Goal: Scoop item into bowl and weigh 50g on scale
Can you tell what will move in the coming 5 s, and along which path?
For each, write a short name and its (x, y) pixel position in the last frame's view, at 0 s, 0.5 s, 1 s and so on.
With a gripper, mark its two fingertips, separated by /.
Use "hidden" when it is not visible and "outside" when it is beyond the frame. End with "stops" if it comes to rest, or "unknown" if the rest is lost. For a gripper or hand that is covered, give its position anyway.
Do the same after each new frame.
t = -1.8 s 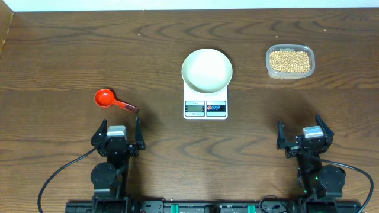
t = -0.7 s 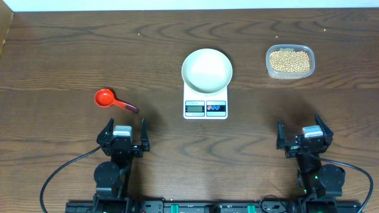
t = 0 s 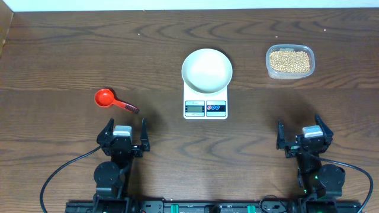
robot's left gripper: (114, 119)/(143, 122) (116, 121)/(143, 121) (118, 121)/(142, 117) (110, 115)/(137, 109) (105, 102)/(134, 94) (116, 102)/(143, 95) (116, 101)/(141, 91) (101, 108)/(123, 89) (106, 103)/(126, 85) (108, 111)/(125, 93) (114, 112)/(129, 96)

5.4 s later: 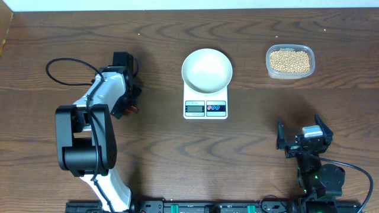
red measuring scoop: (113, 100) (113, 100) (113, 100) (113, 100) (112, 94) (121, 81) (145, 79) (158, 78) (167, 73) (181, 67) (186, 66)
robot's left gripper: (116, 112)/(129, 97) (115, 111)/(124, 99) (118, 108)/(124, 100) (120, 106)/(123, 103) (120, 105)/(121, 103) (124, 82)/(126, 79) (158, 81)/(160, 79) (163, 80)/(165, 78) (174, 73)/(176, 71) (190, 69)/(192, 67) (194, 70)/(195, 68)
robot's right gripper: (279, 121)/(313, 115) (279, 121)/(313, 115) (279, 121)/(313, 115) (279, 121)/(313, 115) (279, 121)/(313, 115) (279, 121)/(313, 115) (276, 121)/(310, 114) (261, 129)/(275, 125) (262, 132)/(268, 124) (254, 107)/(267, 100) (215, 85)/(224, 81)

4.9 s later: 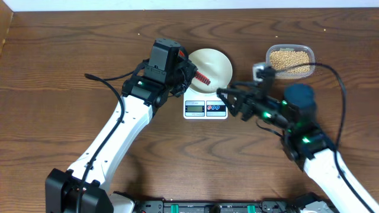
red measuring scoop: (185, 66) (187, 66) (188, 66) (188, 66) (188, 67) (188, 67) (189, 67) (198, 66) (225, 66) (255, 68) (277, 64)
robot's left gripper: (193, 70)/(194, 67) (198, 72)/(199, 69) (199, 73)/(200, 70) (199, 73)/(200, 70) (200, 73)/(201, 70) (200, 73)/(201, 70) (199, 76)/(202, 67) (195, 76)/(208, 57) (179, 65)/(201, 60) (185, 85)/(187, 85) (199, 103)/(200, 103)
robot's right gripper: (218, 89)/(228, 84) (206, 82)/(216, 77) (202, 81)/(212, 75) (196, 84)/(214, 74) (203, 80)/(208, 77) (207, 78)/(207, 78) (207, 78)/(207, 78) (213, 75)/(213, 75) (244, 76)/(244, 76) (274, 75)/(274, 75) (285, 72)/(285, 72)

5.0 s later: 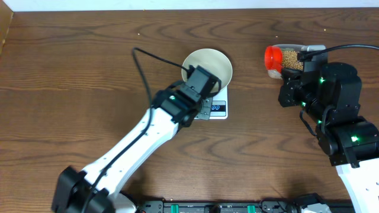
red measuring scoop: (277, 63) (281, 68) (283, 67) (285, 65) (285, 64) (285, 64) (285, 64) (285, 64) (285, 64) (285, 65) (282, 72)
robot's left gripper: (198, 102)/(199, 102) (202, 105)/(203, 106) (211, 109)/(212, 109) (211, 107)/(211, 107) (212, 105)/(212, 106) (209, 107)/(210, 107) (209, 106)/(210, 106) (209, 106)/(210, 107) (208, 106)/(208, 107) (201, 99)/(202, 100) (173, 110)/(174, 110)

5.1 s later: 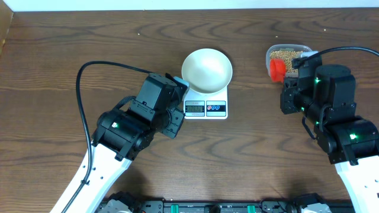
red measuring scoop: (281, 73) (282, 73) (281, 65) (280, 54) hidden hidden hidden hidden (291, 59) (296, 61) (296, 63)
robot's left gripper: (172, 108)/(177, 111) (163, 101)/(189, 117) stops
robot's right gripper: (286, 80)/(286, 80) (286, 82)/(286, 82) (289, 69)/(289, 69) (285, 42)/(285, 42) (301, 47)/(301, 47) (295, 52)/(295, 52) (285, 56)/(285, 56) (280, 59)/(280, 59) (292, 60)/(292, 60) (298, 63)/(298, 63) (302, 65)/(302, 65)

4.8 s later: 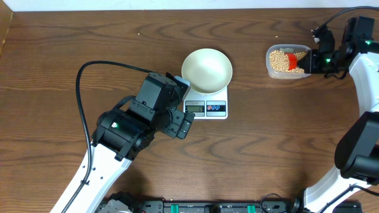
red measuring scoop: (296, 62) (297, 63) (298, 63) (298, 62) (288, 54) (272, 42) (257, 34) (243, 42) (229, 49) (216, 57) (211, 61)
robot's right gripper: (300, 64)/(300, 64) (305, 65)/(305, 65) (309, 63)/(309, 63) (314, 64)/(314, 64) (312, 59)/(312, 59) (312, 47)/(312, 47) (267, 34)/(267, 34) (236, 43)/(236, 43) (236, 53)/(236, 53) (235, 57)/(235, 57) (227, 60)/(227, 60)

